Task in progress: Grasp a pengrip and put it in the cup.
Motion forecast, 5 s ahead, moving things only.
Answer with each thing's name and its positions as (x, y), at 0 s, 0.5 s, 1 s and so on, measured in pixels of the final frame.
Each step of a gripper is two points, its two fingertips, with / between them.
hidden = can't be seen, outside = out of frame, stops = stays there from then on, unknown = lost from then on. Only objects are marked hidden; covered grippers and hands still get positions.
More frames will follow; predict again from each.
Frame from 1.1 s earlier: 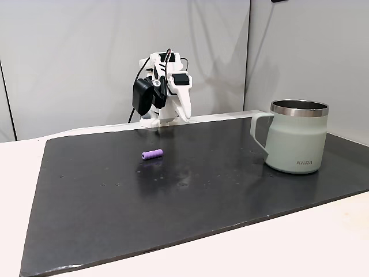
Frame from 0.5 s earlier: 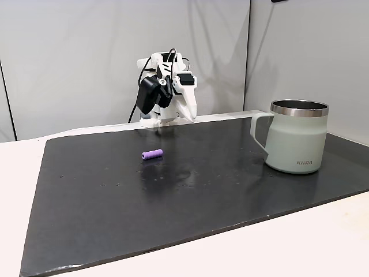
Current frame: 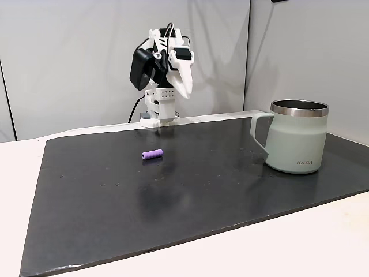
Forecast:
purple pen grip: (152, 154) (152, 154) (152, 154) (152, 154) (152, 154) (152, 154) (164, 132) (175, 110) (205, 87) (262, 63) (290, 80)
white robot gripper: (190, 93)/(188, 98) (159, 86)/(158, 87) (153, 108)/(152, 108) (149, 130)/(146, 127) (154, 149)/(146, 140) (155, 161)/(148, 152) (165, 137)/(159, 130) (175, 112)/(170, 108) (205, 87)/(199, 87) (264, 61)/(254, 65) (293, 78)/(282, 82)

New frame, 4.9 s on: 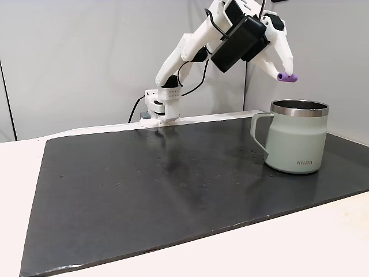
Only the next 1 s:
purple pen grip: (287, 77) (304, 92) hidden
white robot gripper: (290, 75)/(279, 79) (307, 89)/(296, 92) (319, 80)/(296, 95)

